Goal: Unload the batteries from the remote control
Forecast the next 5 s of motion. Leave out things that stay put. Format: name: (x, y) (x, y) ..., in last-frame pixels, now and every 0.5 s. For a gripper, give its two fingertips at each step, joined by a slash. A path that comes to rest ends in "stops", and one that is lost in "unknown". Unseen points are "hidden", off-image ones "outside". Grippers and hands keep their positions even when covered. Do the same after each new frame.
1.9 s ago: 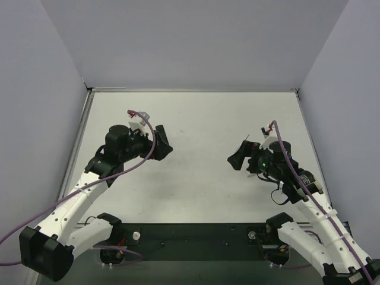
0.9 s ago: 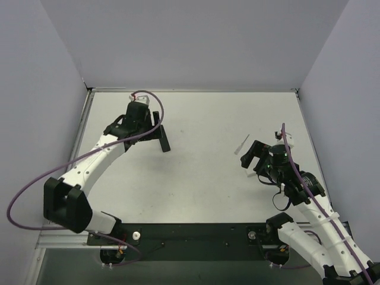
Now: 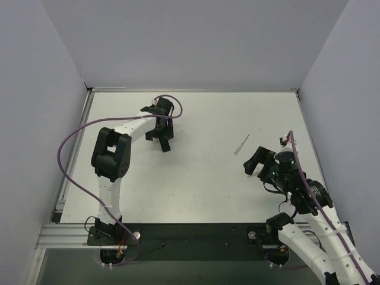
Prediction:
black remote control: (163, 138) (165, 143) (175, 145) (186, 152) (190, 154) (190, 153) (196, 155) (197, 160) (194, 164) (191, 167) (192, 162)
robot's left gripper: (153, 140)/(167, 139) (159, 142)/(166, 142) (173, 150)/(179, 147) (184, 157)/(189, 154) (188, 158)/(194, 155) (188, 158)/(193, 155) (185, 156)/(194, 151) (185, 157)/(194, 152) (187, 155)/(190, 153) (186, 158)/(187, 157) (189, 152)/(190, 152)
robot's right gripper: (244, 164)/(265, 171) (243, 165)/(264, 172) (221, 167)/(236, 170) (196, 167)/(211, 168) (189, 166)/(199, 166) (193, 166)/(195, 166) (202, 168)/(204, 167) (207, 173)/(209, 171) (202, 175)/(204, 173) (191, 184)/(208, 170) (200, 174)/(213, 170)

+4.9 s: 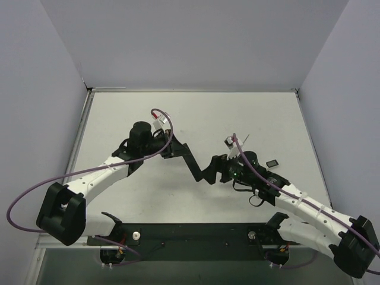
robot's right gripper: (200, 173)/(215, 168) (192, 178)/(201, 176) (192, 174)/(198, 174) (192, 170)/(199, 171) (192, 169)/(195, 169) (193, 172)/(196, 172) (194, 177)/(200, 179) (192, 169)/(198, 175) (192, 166)/(197, 171) (193, 167)/(196, 171) (193, 169)/(196, 172)

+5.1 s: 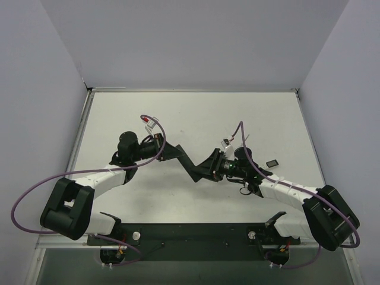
black remote control: (188, 163) (186, 163) (184, 164) (184, 165) (183, 166) (183, 167) (179, 164) (175, 161) (172, 158) (172, 162) (174, 163)
black battery cover: (195, 175) (193, 175) (191, 174) (191, 176) (191, 176) (191, 177) (187, 182) (183, 188) stops
robot's left gripper: (183, 152)/(184, 152) (180, 152)/(181, 152) (179, 152)/(180, 152) (179, 154)/(179, 154) (177, 156)/(178, 155) (177, 157)/(178, 156) (175, 155)/(176, 154) (171, 152)/(172, 151) (170, 149)/(171, 149) (172, 153)/(173, 153) (171, 150)/(176, 149)
robot's right gripper: (193, 169)/(197, 173) (195, 174)/(198, 177) (196, 175)/(200, 179) (194, 172)/(200, 178) (194, 173)/(196, 175) (195, 175)/(197, 176) (196, 175)/(198, 177) (196, 176)/(199, 179) (198, 178)/(202, 182) (203, 177)/(209, 180) (212, 177)/(219, 180)

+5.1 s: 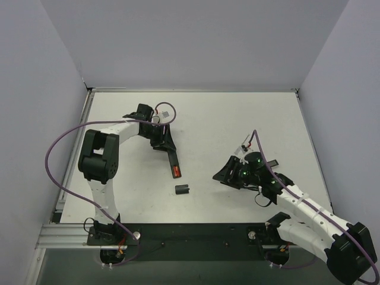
white remote control: (262, 167) (262, 167) (262, 167) (261, 167) (261, 167) (248, 167) (210, 157) (201, 159) (196, 162) (191, 166) (189, 166)
white battery cover: hidden hidden hidden hidden hidden hidden (208, 159) (200, 159) (195, 163) (190, 166) (189, 166)
robot's left gripper: (170, 151)/(176, 149) (161, 144)/(175, 142) (148, 152)/(163, 150) (152, 149)/(165, 148) (154, 148)/(166, 147) (159, 148)/(168, 147) (183, 143)/(188, 143) (197, 144)/(198, 143) (200, 148)/(200, 147) (187, 151)/(191, 149) (182, 155)/(186, 152)
robot's right gripper: (214, 177)/(220, 181) (234, 171)/(243, 177) (259, 166)/(268, 176) (260, 163)/(268, 173) (259, 165)/(263, 171) (244, 164)/(249, 168) (207, 157)/(210, 158) (199, 159)/(200, 159) (197, 163)/(202, 164) (189, 172)/(203, 169) (185, 168)/(199, 167)

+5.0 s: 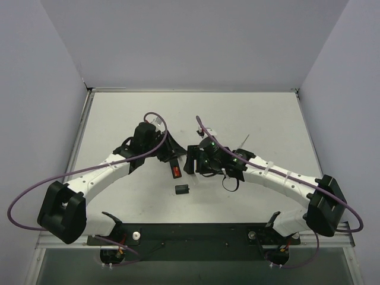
white remote control: (189, 166) (186, 164) (184, 167) (182, 166) (179, 164) (179, 164) (178, 164) (178, 164) (174, 162) (171, 158) (186, 162)
white battery cover: (189, 166) (186, 164) (184, 167) (182, 166) (179, 164) (180, 164) (182, 167) (185, 170) (196, 180) (222, 173) hidden
robot's left gripper: (182, 155)/(186, 152) (180, 154)/(184, 151) (177, 157)/(181, 154) (174, 155)/(178, 152) (170, 153)/(174, 149) (170, 154)/(174, 150) (171, 154)/(175, 150) (170, 154)/(174, 150) (162, 151)/(166, 147) (163, 147)/(167, 145) (182, 150)/(187, 148)
robot's right gripper: (185, 169)/(199, 167) (183, 168)/(192, 167) (184, 173)/(193, 172) (187, 176)/(197, 175) (191, 182)/(201, 181) (185, 178)/(194, 178) (186, 179)/(193, 178) (187, 180)/(189, 180) (195, 187)/(197, 186) (221, 187)/(223, 187) (222, 190)/(233, 192)

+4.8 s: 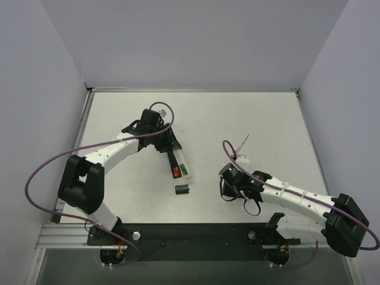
white remote control: (181, 161) (192, 164) (195, 167) stops
clear-handled screwdriver: (241, 145) (241, 145) (241, 145) hidden (239, 145) (220, 148) (201, 151) (186, 162) (182, 164) (182, 167) (183, 170)
robot's left gripper: (175, 149)/(180, 147) (188, 153)/(193, 151) (189, 155)/(199, 152) (166, 139)/(180, 135) (148, 156)/(163, 155) (151, 157)/(165, 157) (162, 157)/(172, 155) (172, 148)/(177, 145) (174, 145)/(176, 143) (175, 145)/(176, 144) (179, 147)/(179, 147)
robot's right gripper: (223, 191)/(228, 191) (223, 187)/(239, 191) (227, 181)/(244, 185) (238, 150)/(252, 156) (236, 146)/(246, 151) (239, 151)/(241, 152) (207, 154)/(210, 154) (186, 172)/(188, 172) (181, 172)/(183, 172) (182, 174)/(184, 173) (183, 175)/(185, 174)

